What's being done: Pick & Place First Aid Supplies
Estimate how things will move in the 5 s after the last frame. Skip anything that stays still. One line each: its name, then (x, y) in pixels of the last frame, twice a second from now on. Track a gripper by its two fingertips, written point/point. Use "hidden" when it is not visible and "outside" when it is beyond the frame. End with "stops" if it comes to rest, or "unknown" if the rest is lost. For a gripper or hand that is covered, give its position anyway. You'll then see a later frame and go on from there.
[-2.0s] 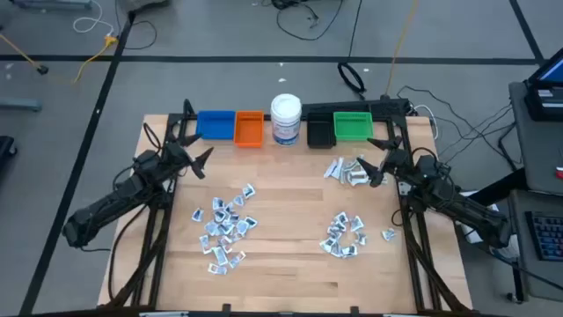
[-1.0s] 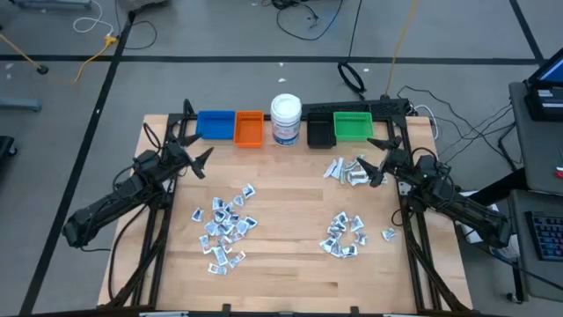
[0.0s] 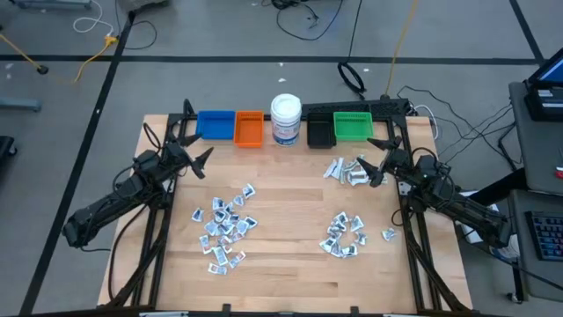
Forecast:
robot's right gripper: (355, 160)/(365, 142) (355, 160)/(365, 142) (356, 158)/(366, 142) (359, 148)/(370, 135) (354, 142)/(367, 129) (363, 142)/(375, 126) (362, 161)/(368, 142) (369, 164)/(369, 143) (370, 173)/(370, 159) (360, 174)/(361, 164) (358, 176)/(358, 167)

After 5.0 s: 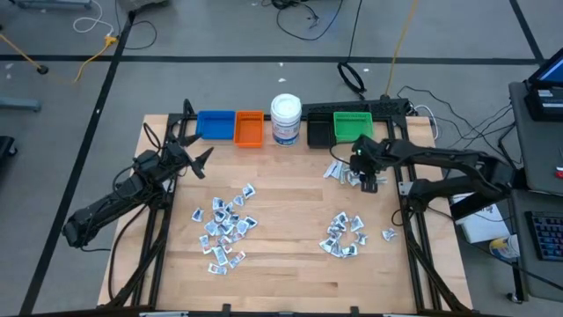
white ointment packet: (359, 181) (359, 179) (359, 176) (358, 170) hidden hidden hidden hidden (349, 127) stops
robot's right gripper: (358, 176)/(358, 167) (357, 175)/(358, 171) (358, 169)/(358, 169) (357, 160)/(357, 160) (349, 135)/(349, 135) (350, 118)/(350, 118) (350, 119)/(351, 118) (348, 121)/(352, 114) (362, 125)/(368, 121) (372, 141)/(379, 137) (367, 163)/(375, 161)

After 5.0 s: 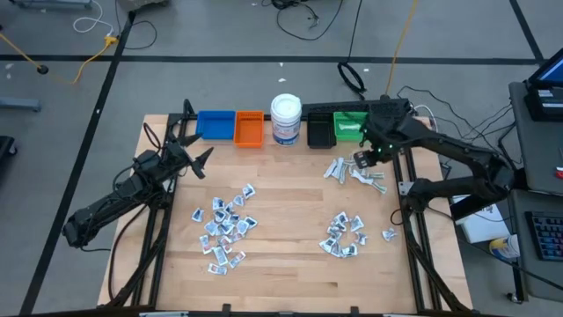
robot's right gripper: (367, 163)/(375, 161) (362, 175)/(369, 173) (362, 174)/(368, 172) (361, 174)/(367, 172) (362, 176)/(367, 174) (366, 174)/(366, 174) (365, 170)/(365, 170) (363, 155)/(363, 155) (355, 139)/(355, 139) (349, 121)/(349, 121) (348, 127)/(349, 127)

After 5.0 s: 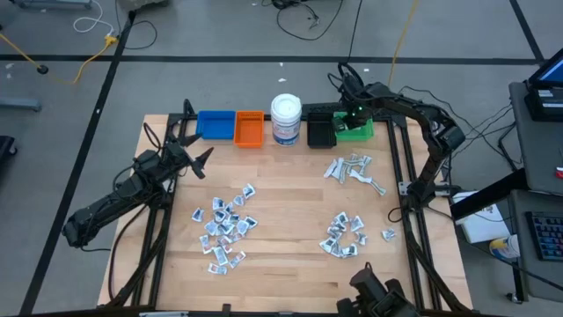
robot's right gripper: (348, 127)/(349, 127) (345, 125)/(353, 121) (348, 142)/(355, 135) (354, 165)/(360, 157) (361, 182)/(368, 174) (362, 181)/(367, 174) (362, 181)/(365, 178) (362, 182)/(362, 182) (361, 186)/(361, 186) (365, 190)/(365, 190) (361, 171)/(361, 171)

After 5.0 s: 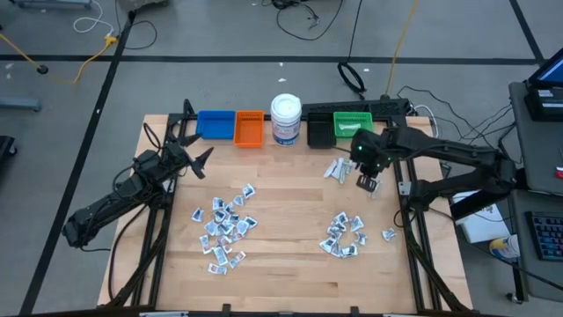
white ointment packet: hidden (355, 155) (352, 132) (350, 121) (349, 128) (348, 129) (348, 129) hidden hidden (348, 129) (348, 129)
robot's right gripper: (361, 171)/(361, 171) (362, 161)/(362, 161) (359, 135)/(359, 135) (356, 123)/(356, 122) (355, 126)/(358, 119) (349, 127)/(354, 118) (343, 134)/(349, 125) (356, 161)/(365, 154) (368, 159)/(379, 156) (370, 176)/(380, 176) (369, 188)/(379, 188)

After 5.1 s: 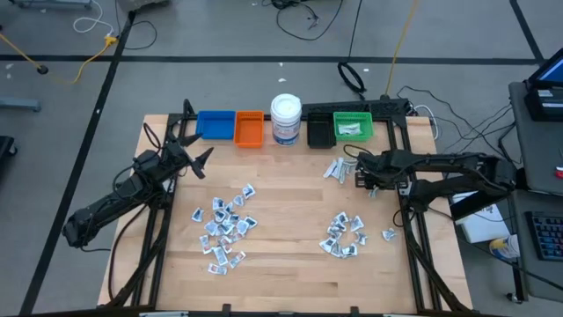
white ointment packet: (376, 188) (376, 190) (379, 188) (383, 182) (374, 160) (369, 131) hidden hidden hidden (353, 130) (353, 130)
robot's right gripper: (370, 189)/(378, 189) (372, 190)/(372, 190) (375, 185)/(375, 185) (379, 185)/(379, 185) (369, 165)/(369, 165) (363, 131)/(363, 131) (358, 121)/(358, 121) (351, 120)/(351, 120) (350, 125)/(352, 118) (353, 121)/(359, 116) (358, 122)/(366, 121)

